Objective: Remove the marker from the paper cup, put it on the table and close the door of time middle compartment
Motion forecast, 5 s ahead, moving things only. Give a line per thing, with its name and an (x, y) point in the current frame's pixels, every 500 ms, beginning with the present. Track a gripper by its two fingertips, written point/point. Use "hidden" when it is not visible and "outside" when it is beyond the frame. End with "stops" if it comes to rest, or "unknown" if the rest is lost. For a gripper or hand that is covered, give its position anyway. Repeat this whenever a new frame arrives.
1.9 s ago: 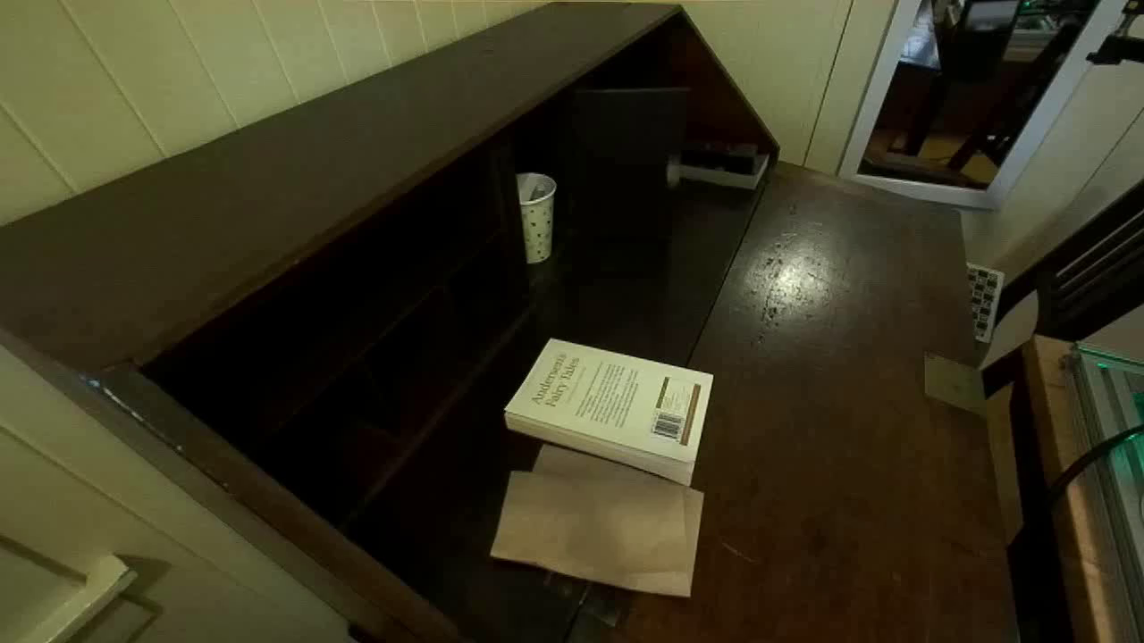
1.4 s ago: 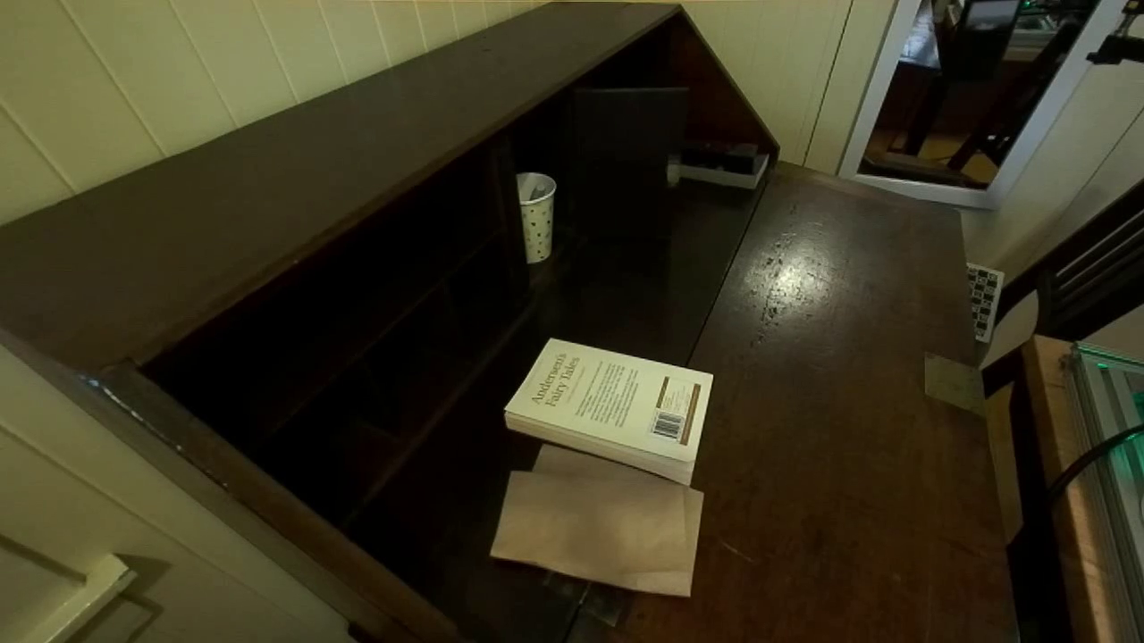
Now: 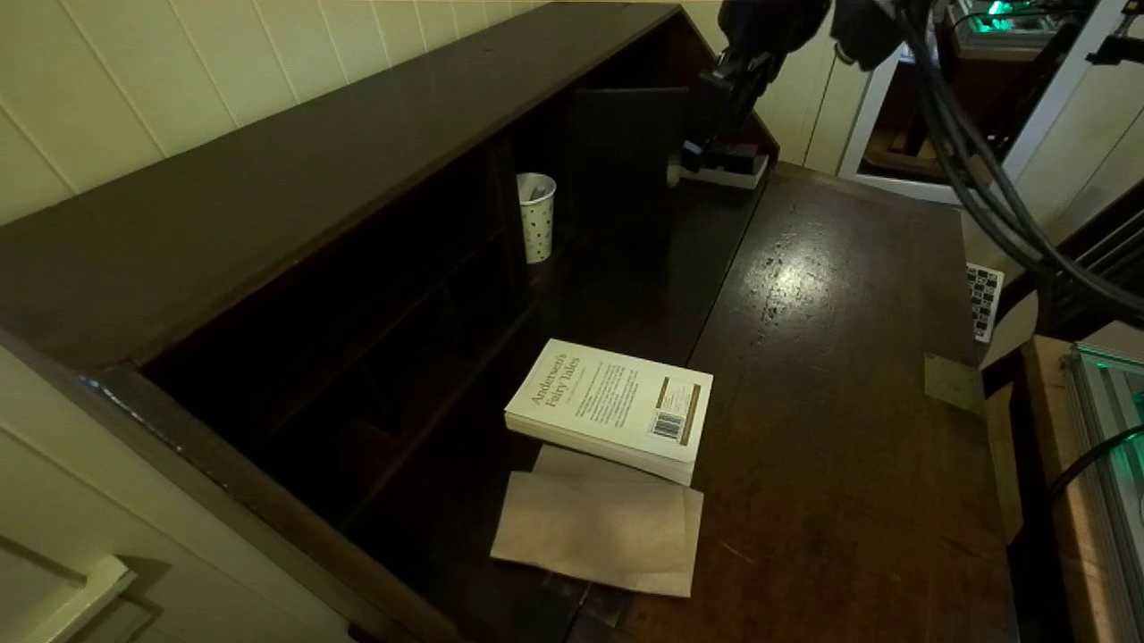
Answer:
gripper: (731, 125)/(691, 164) (723, 134)/(683, 171) (710, 128)/(668, 164) (677, 127)/(631, 154) (664, 127)/(621, 152) (650, 112)/(607, 134) (613, 146)/(569, 165) (593, 161)/(549, 182) (584, 162)/(541, 183) (575, 171)/(532, 191) (565, 165)/(522, 184)

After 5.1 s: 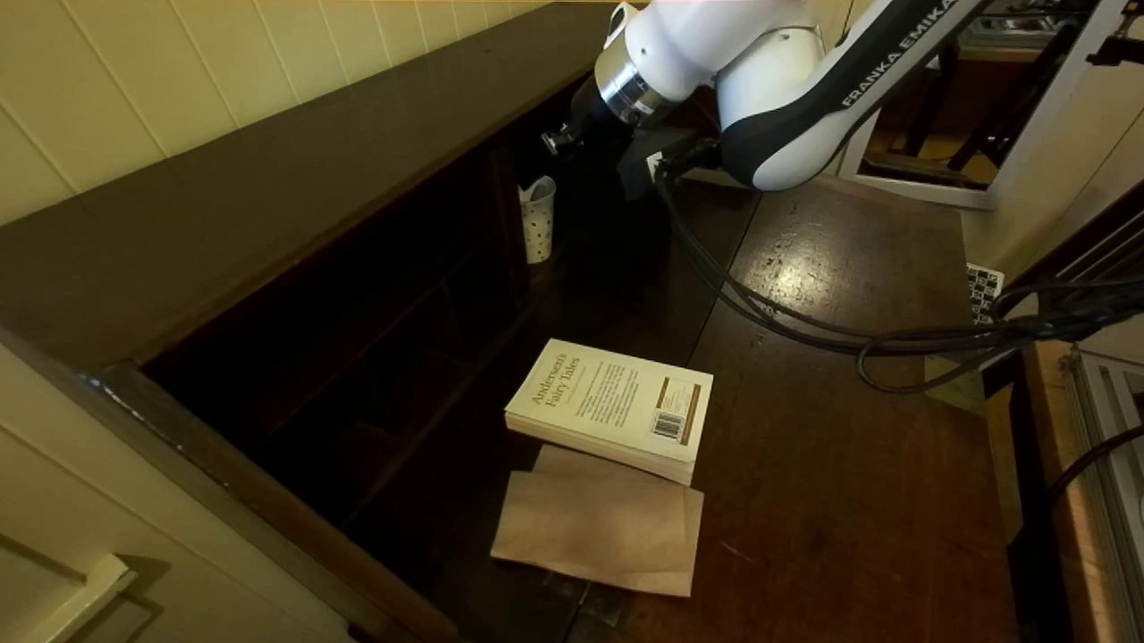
gripper: (564, 165)/(521, 184) (561, 175)/(517, 195) (554, 178)/(519, 194) (550, 178)/(519, 192) (550, 186)/(520, 200) (542, 191)/(529, 197) (553, 181)/(520, 196) (559, 173)/(517, 191) (542, 186)/(519, 195) (530, 183)/(521, 186) (522, 175)/(514, 178)

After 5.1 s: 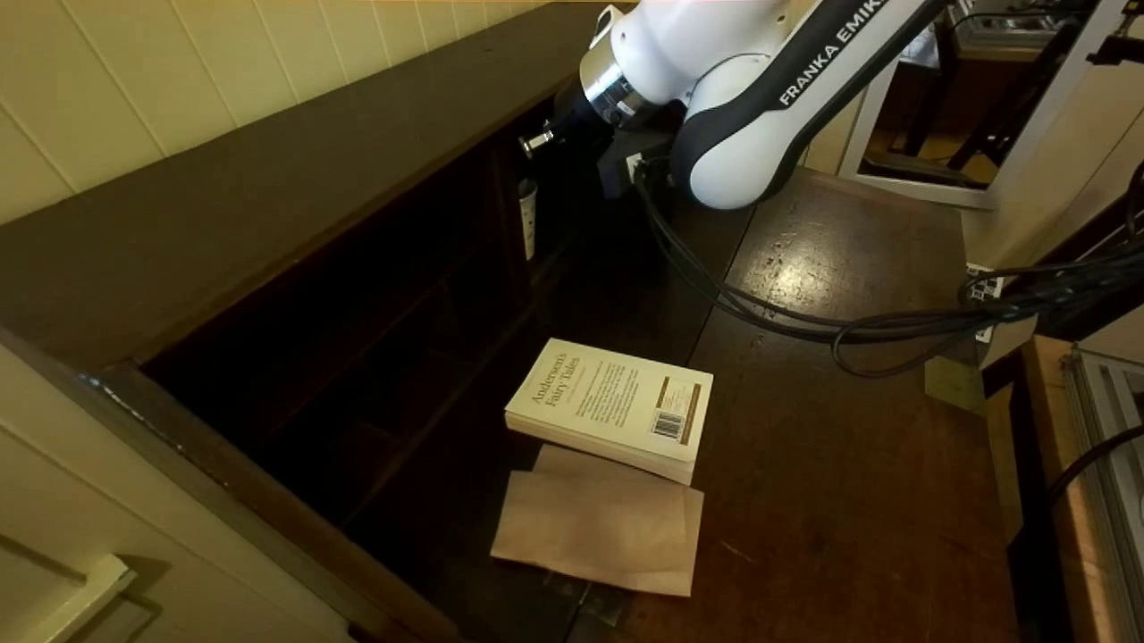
grey marker with black cap: (520, 207) (521, 204) (526, 189) (529, 183) (530, 176) (531, 170) (534, 159) (540, 154) (552, 150) (572, 153) (592, 172)
gripper: (522, 174)/(513, 177) (524, 171)/(515, 175) (535, 162)/(527, 166) (536, 155)/(528, 161) (533, 139)/(525, 145) (534, 140)/(527, 149) (536, 123)/(531, 133) (541, 116)/(535, 127) (549, 112)/(545, 125) (567, 114)/(563, 128) (590, 128)/(587, 141)

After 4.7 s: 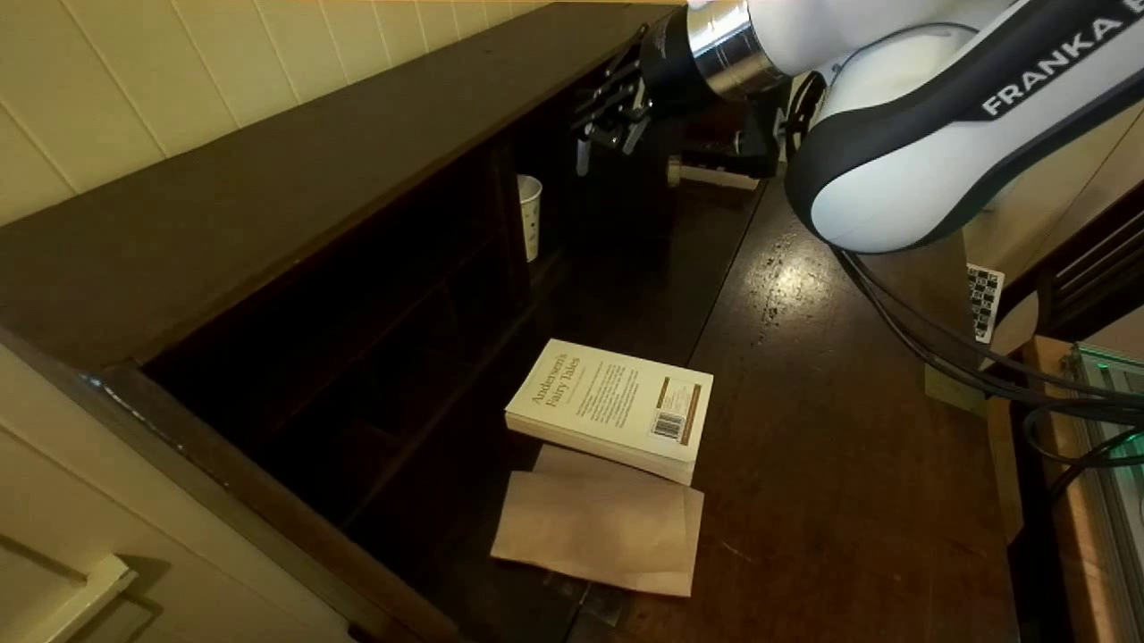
grey marker with black cap: (583, 155) (601, 187) (618, 219) (636, 248) (654, 264) (656, 275) (652, 288) (646, 303) (640, 316) stops
gripper: (578, 118)/(574, 132) (596, 143)/(594, 157) (602, 185)/(600, 199) (621, 217)/(621, 231) (636, 233)/(637, 247) (637, 243)/(638, 256) (636, 255)/(637, 268) (629, 250)/(632, 270) (616, 231)/(621, 287) (613, 217)/(615, 284) (624, 189)/(613, 251)

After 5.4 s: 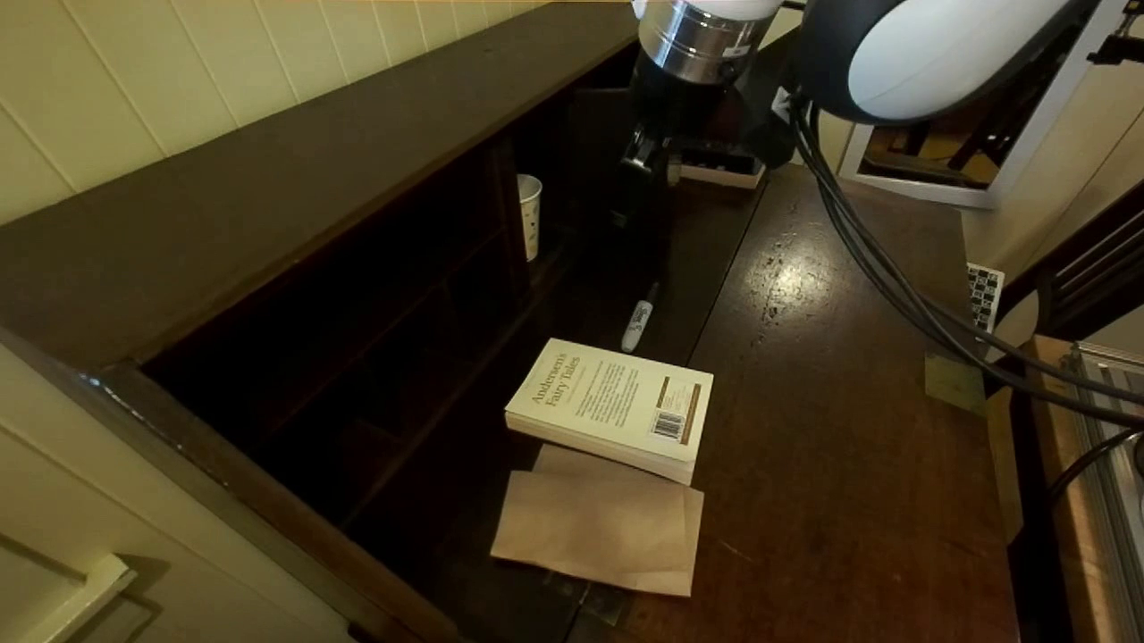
gripper: (642, 165)/(615, 218) (661, 147)/(625, 195) (662, 128)/(619, 163) (714, 98)/(679, 123) (763, 56)/(731, 83) (764, 55)/(731, 83) (763, 57)/(730, 85) (736, 52)/(708, 78) (723, 54)/(704, 83) (703, 72)/(691, 99) (699, 72)/(691, 100)

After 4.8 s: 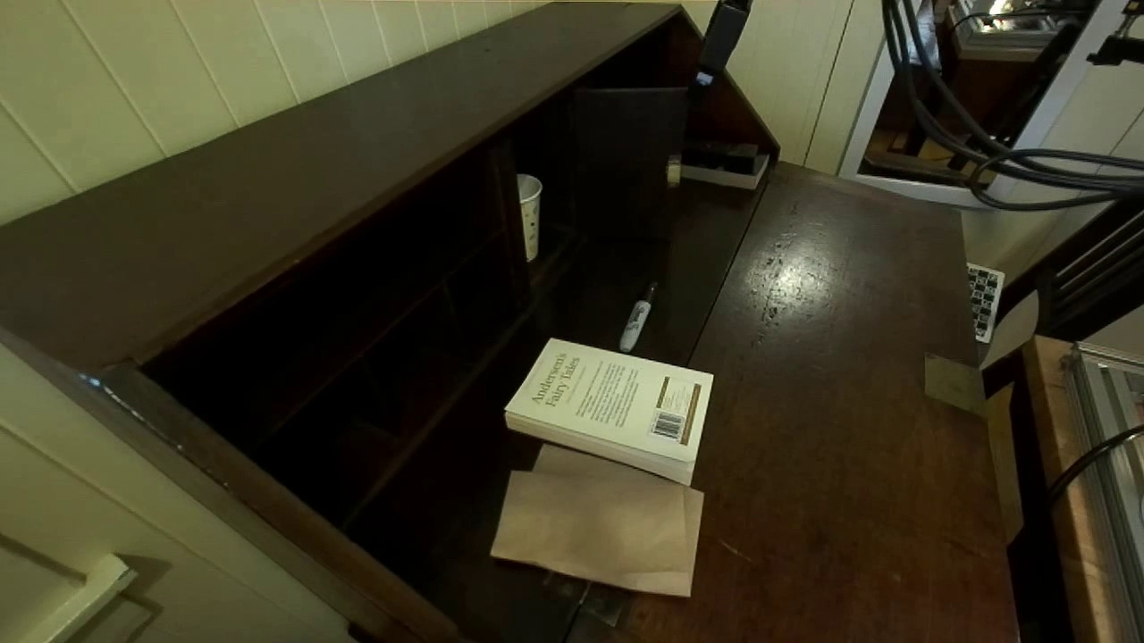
small dark wooden door: (627, 166) (627, 166) (627, 166) (627, 166) (627, 166) (624, 174) (614, 184) (600, 189) (584, 193) (568, 195) (560, 195)
gripper: (702, 72)/(693, 100) (692, 76)/(684, 102) (677, 77)/(670, 101) (648, 110)/(640, 132) (629, 116)/(620, 136) (646, 108)/(634, 126) (638, 115)/(628, 131) (624, 120)/(612, 136) (598, 129)/(584, 149) (570, 130)/(552, 149) (556, 120)/(533, 136)

